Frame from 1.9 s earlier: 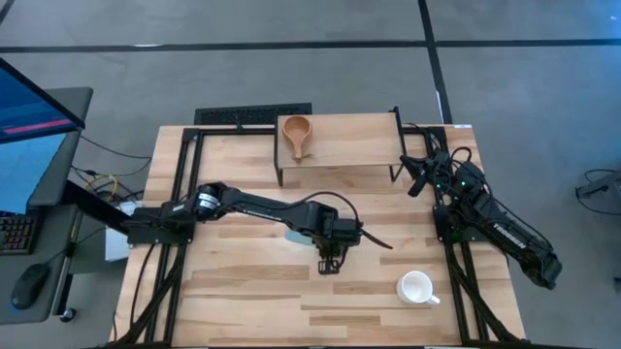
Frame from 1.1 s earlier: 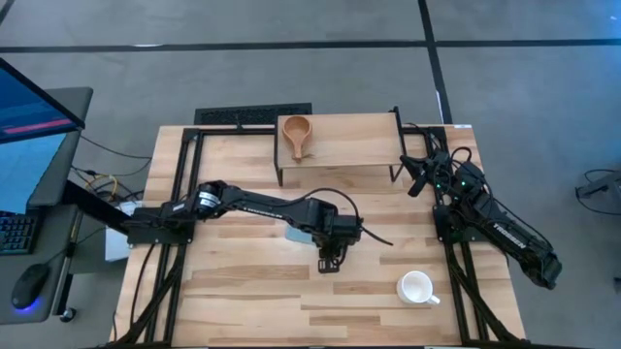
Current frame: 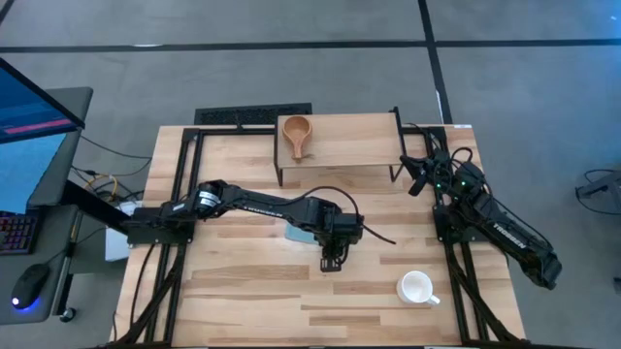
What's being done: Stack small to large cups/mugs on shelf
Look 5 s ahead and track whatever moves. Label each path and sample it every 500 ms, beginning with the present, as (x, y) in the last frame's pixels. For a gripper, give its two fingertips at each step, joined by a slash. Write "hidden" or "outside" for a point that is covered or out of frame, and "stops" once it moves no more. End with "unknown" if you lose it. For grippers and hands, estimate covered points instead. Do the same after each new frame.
robot's left gripper: (340, 244)/(340, 252) (341, 243)/(341, 250) (348, 242)/(348, 252) (352, 240)/(351, 251) (374, 207)/(373, 218) (350, 159)/(350, 171) (325, 130)/(326, 141) (291, 128)/(293, 135) (252, 158)/(254, 164) (241, 169)/(242, 175) (236, 175)/(237, 180)
robot's right gripper: (400, 157)/(400, 156) (399, 159)/(399, 158) (398, 159)/(399, 158) (407, 151)/(408, 151) (408, 169)/(408, 167) (408, 176)/(408, 175) (402, 177)/(402, 176) stops

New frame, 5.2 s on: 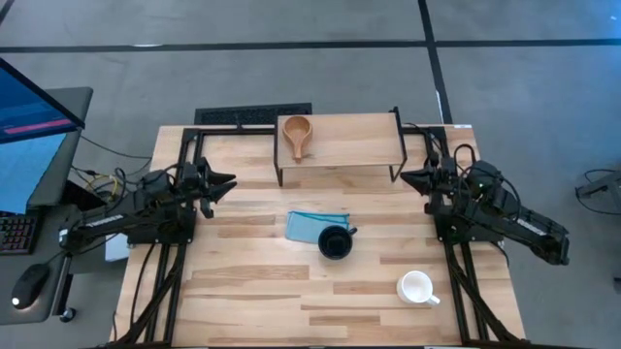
robot's left gripper: (237, 176)/(237, 181) (237, 176)/(238, 182) (238, 179)/(239, 184) (238, 178)/(238, 183) (238, 181)/(239, 186) (238, 181)/(239, 186) (238, 182)/(239, 187) (239, 184)/(240, 189) stops
robot's right gripper: (401, 175)/(401, 173) (401, 179)/(401, 170) (417, 168)/(413, 157) (399, 168)/(396, 155) (367, 196)/(363, 181) (354, 227)/(350, 214) (336, 241)/(334, 230) (327, 225)/(323, 215) (322, 232)/(316, 226) (324, 237)/(320, 230) (329, 230)/(325, 222)

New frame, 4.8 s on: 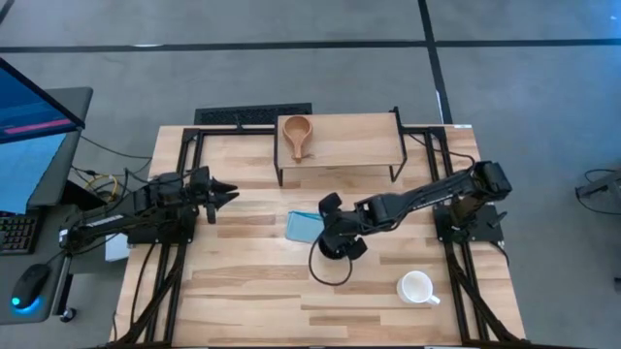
dark blue mug: (336, 241) (339, 242) (342, 242) (336, 240) (324, 230) (317, 217) (324, 180) (332, 145) (329, 124) (338, 119) (332, 126)
robot's left gripper: (239, 187)/(240, 192) (238, 189)/(240, 194) (238, 190)/(239, 195) (238, 190)/(239, 195) (238, 190)/(239, 195) (238, 191)/(239, 196) (238, 190)/(239, 195) (238, 191)/(239, 195) (238, 192)/(239, 196) (239, 197)/(240, 201) (239, 202)/(239, 207)
robot's right gripper: (328, 233)/(324, 226) (332, 229)/(328, 222) (332, 231)/(331, 228) (332, 228)/(332, 226) (323, 218)/(323, 217) (316, 208)/(317, 207) (328, 170)/(329, 169) (341, 134)/(342, 133) (344, 116)/(345, 116) (352, 119)/(354, 119) (346, 125)/(348, 126)

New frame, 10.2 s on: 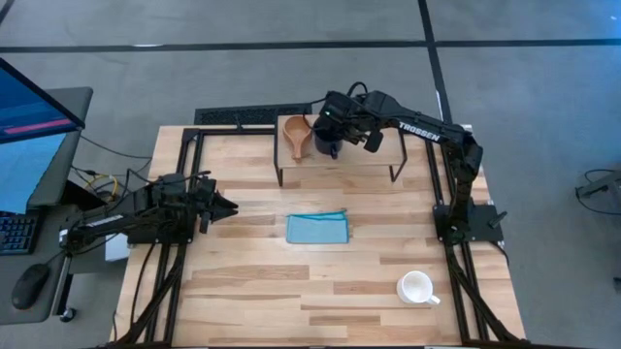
robot's left gripper: (239, 207)/(239, 212) (239, 207)/(239, 212) (239, 207)/(239, 212) (239, 207)/(239, 212) (239, 207)/(239, 212) (239, 207)/(239, 212) (239, 205)/(239, 210) (238, 191)/(239, 195) (238, 188)/(240, 192) stops
robot's right gripper: (340, 134)/(343, 136) (339, 133)/(344, 136) (337, 133)/(350, 141) (334, 129)/(347, 136) (335, 126)/(348, 133) (331, 99)/(344, 103) (346, 131)/(356, 125) (349, 188)/(350, 180) (387, 206)/(389, 199) (403, 243)/(404, 236) (413, 262)/(412, 253)

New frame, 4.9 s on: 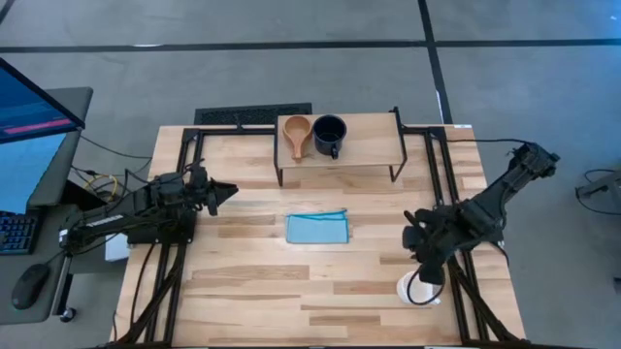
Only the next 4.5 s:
white mug: (416, 288) (416, 288) (416, 288) (416, 288) (416, 288) (408, 282) (391, 265) (378, 205) (374, 160) (368, 134)
robot's right gripper: (411, 260)/(411, 252) (409, 269)/(408, 254) (412, 278)/(409, 262) (408, 280)/(402, 268) (405, 279)/(402, 272) (402, 275)/(402, 274) (392, 248)/(392, 247) (388, 191)/(388, 190) (382, 145)/(383, 145) (374, 124)/(374, 123)

